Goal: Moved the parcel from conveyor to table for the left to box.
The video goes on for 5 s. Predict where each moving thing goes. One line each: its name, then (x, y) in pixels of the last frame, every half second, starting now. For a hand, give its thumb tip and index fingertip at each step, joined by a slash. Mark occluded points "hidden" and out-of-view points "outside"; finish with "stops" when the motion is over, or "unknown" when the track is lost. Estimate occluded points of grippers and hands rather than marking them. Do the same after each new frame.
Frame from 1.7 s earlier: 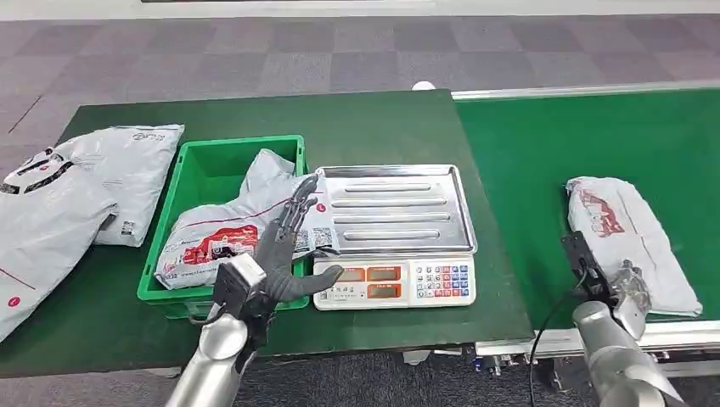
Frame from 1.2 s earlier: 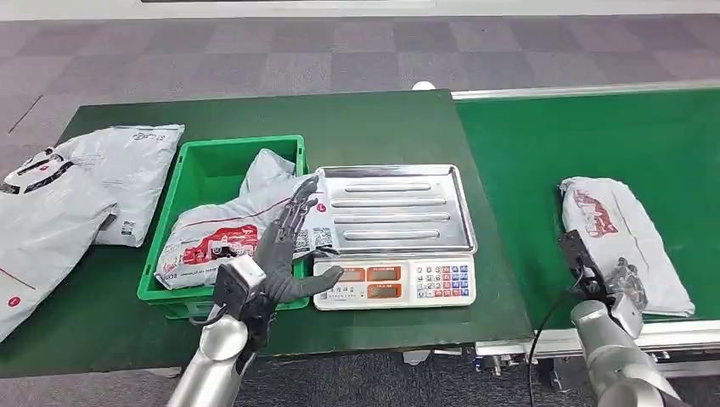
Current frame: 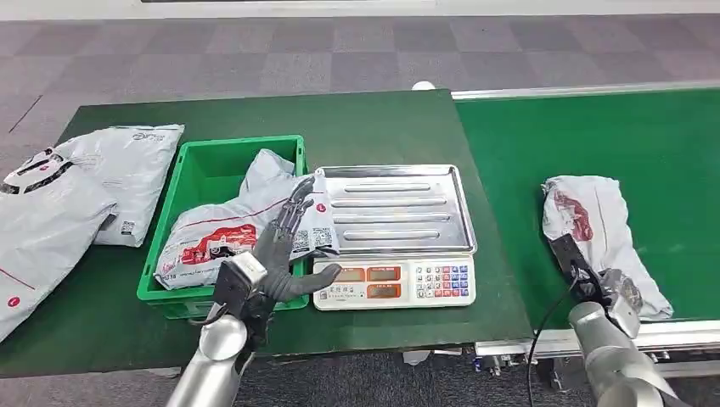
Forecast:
white parcel with red print: (600, 242) (600, 211) (534, 157) (426, 192) (390, 206) (392, 213) (395, 220) (398, 221) (401, 223) (401, 222) (396, 218)
left robot hand: (339, 268)/(312, 178) (338, 265)/(308, 177) (337, 262)/(306, 175) (336, 256)/(302, 171) (335, 253)/(302, 169) (333, 247)/(300, 164) (331, 241)/(299, 160) (341, 243)/(311, 165) (369, 257)/(349, 181) (439, 310)/(449, 230) (433, 321)/(442, 249)
right robot hand: (585, 266)/(609, 270) (591, 227)/(615, 222) (549, 202)/(574, 192) (469, 226)/(485, 206) (433, 252)/(442, 228) (426, 270)/(433, 209) (424, 283)/(428, 192) (452, 257)/(493, 157) (474, 228)/(553, 120) (461, 210)/(539, 102) (456, 206)/(534, 100)

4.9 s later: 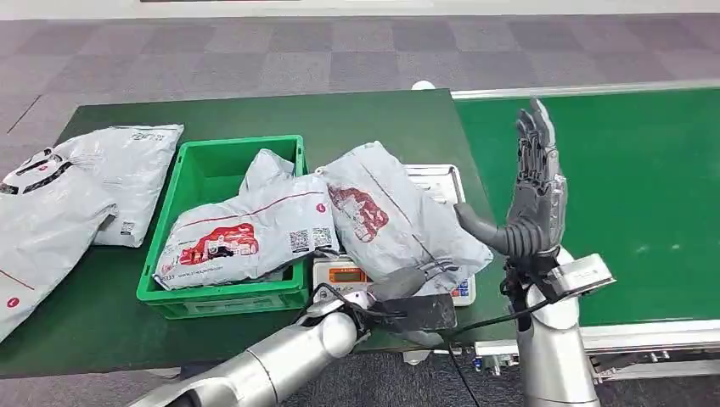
white parcel with red print: (399, 218) (384, 216) (381, 216) (381, 215) (380, 213) (379, 212) (359, 198) (334, 182) (167, 133) (208, 141) (264, 186)
white parcel with red truck and QR codes: (245, 232) (245, 232) (245, 232) (245, 231) (245, 230) (244, 229) (238, 220) (231, 209) (207, 202) (242, 196) (246, 199)
left robot hand: (441, 337)/(456, 265) (403, 258)/(386, 184) (389, 240)/(365, 165) (388, 245)/(373, 181) (390, 251)/(384, 203) (391, 257)/(396, 224) (363, 233)/(355, 209) (328, 200)/(302, 186) (152, 189)/(96, 186) (205, 180)/(158, 163) (295, 216)/(268, 196)
right robot hand: (458, 206)/(536, 100) (448, 205)/(526, 99) (441, 200)/(515, 96) (436, 202)/(506, 99) (432, 205)/(497, 103) (427, 208)/(488, 107) (427, 209)/(485, 108) (429, 209)/(485, 109) (435, 218)/(493, 125) (433, 220)/(488, 126) (432, 221)/(485, 128)

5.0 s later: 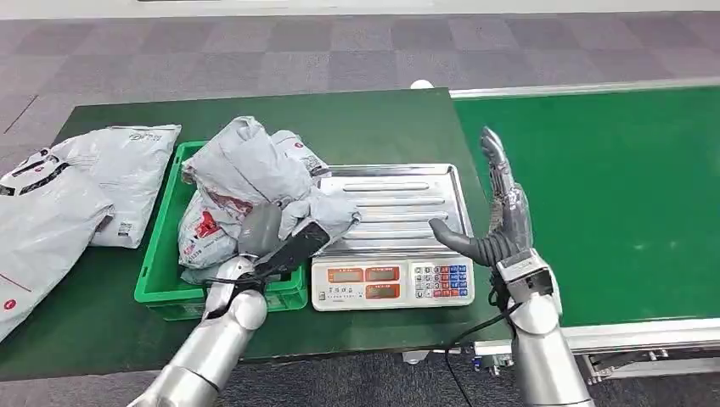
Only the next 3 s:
left robot hand: (295, 216)/(268, 196) (287, 215)/(252, 171) (250, 195)/(174, 148) (186, 177)/(76, 153) (214, 199)/(129, 156) (328, 242)/(301, 152) (343, 242)/(319, 163)
right robot hand: (432, 221)/(485, 128) (432, 225)/(484, 132) (431, 223)/(482, 132) (430, 218)/(483, 129) (443, 206)/(499, 125) (477, 188)/(541, 129) (503, 181)/(571, 137)

